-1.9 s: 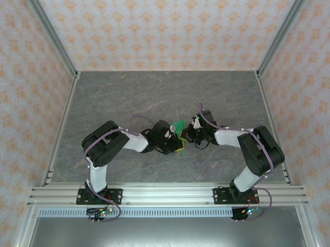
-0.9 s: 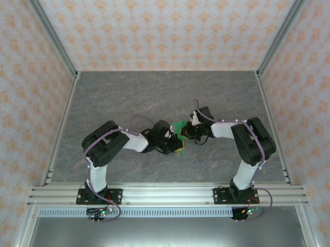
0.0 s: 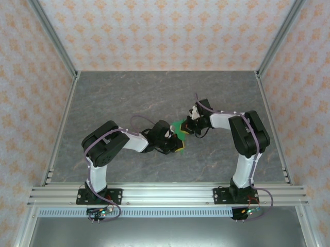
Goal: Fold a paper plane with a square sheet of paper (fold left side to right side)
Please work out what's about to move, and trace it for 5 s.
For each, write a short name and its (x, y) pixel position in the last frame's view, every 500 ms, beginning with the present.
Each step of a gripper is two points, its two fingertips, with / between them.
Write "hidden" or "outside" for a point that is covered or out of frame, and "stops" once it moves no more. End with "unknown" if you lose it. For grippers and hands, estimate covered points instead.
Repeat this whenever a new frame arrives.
robot's left gripper: (183, 148)/(183, 148) (183, 148)/(183, 148) (183, 148)/(183, 148) (183, 148)/(183, 148) (183, 148)/(183, 148) (182, 149)/(182, 149) (181, 151)/(181, 151) (180, 153)/(180, 153) (178, 161)/(178, 161) (184, 148)/(184, 148) (184, 151)/(184, 151)
robot's right gripper: (181, 130)/(181, 130) (183, 123)/(183, 123) (184, 118)/(184, 118) (189, 116)/(189, 116) (180, 131)/(180, 131) stops

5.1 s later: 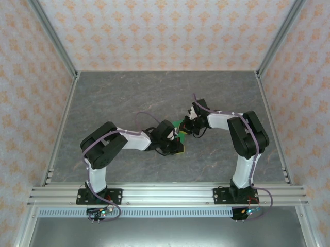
green folded paper: (179, 133) (179, 133) (179, 133) (180, 133) (182, 135) (183, 136) (182, 136) (182, 134) (182, 127) (182, 120) (183, 115)
robot's left gripper: (184, 152)/(184, 152) (176, 150)/(176, 150) (146, 132)/(151, 132) (141, 131)/(145, 130) (139, 130)/(144, 129) (136, 132)/(145, 130) (133, 131)/(144, 130) (129, 132)/(142, 130) (124, 132)/(141, 130) (120, 127)/(139, 124) (95, 118)/(115, 110)
robot's right gripper: (180, 131)/(180, 131) (181, 119)/(185, 121) (178, 130)/(188, 131) (179, 128)/(179, 128) (185, 137)/(191, 139) (181, 140)/(189, 141) (180, 144)/(185, 144) (180, 132)/(180, 132) (181, 119)/(181, 119) (180, 120)/(186, 120) (206, 108)/(225, 110)

